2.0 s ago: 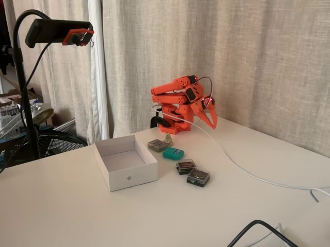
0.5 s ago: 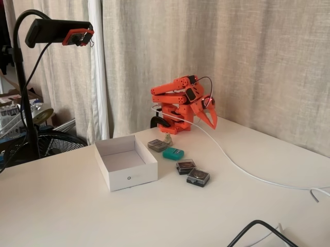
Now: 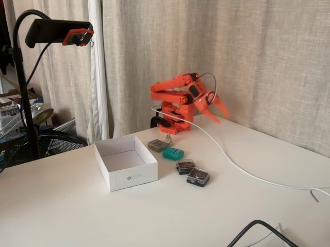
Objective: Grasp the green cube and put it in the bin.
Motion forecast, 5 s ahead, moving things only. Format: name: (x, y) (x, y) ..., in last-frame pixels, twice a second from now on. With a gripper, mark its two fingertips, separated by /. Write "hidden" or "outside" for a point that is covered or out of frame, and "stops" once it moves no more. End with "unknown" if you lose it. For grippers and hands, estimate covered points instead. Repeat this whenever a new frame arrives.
teal green plastic case: (173, 154) (173, 154) (173, 154) (173, 154) (173, 154) (173, 154) (173, 154) (174, 154) (173, 155) (177, 146) (135, 141)
gripper: (221, 125)/(227, 121) (230, 114)/(248, 111) (201, 138)/(206, 146) (189, 136)/(184, 149) (180, 147)/(168, 159) (177, 150)/(164, 162) (176, 154)/(165, 165) (176, 156)/(171, 162) (176, 158)/(170, 163) (179, 153)/(174, 156) (139, 142)/(130, 140)

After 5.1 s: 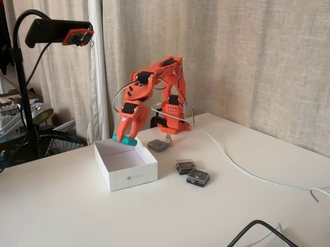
teal green plastic case: (125, 140) (124, 151) (125, 165) (125, 167) stops
gripper: (129, 146)/(120, 143) (132, 150)/(124, 149) (200, 121)/(203, 110) (228, 110)/(234, 96) (223, 122)/(230, 111) (212, 133)/(221, 129) (210, 134)/(217, 131) (210, 133)/(210, 133) stops

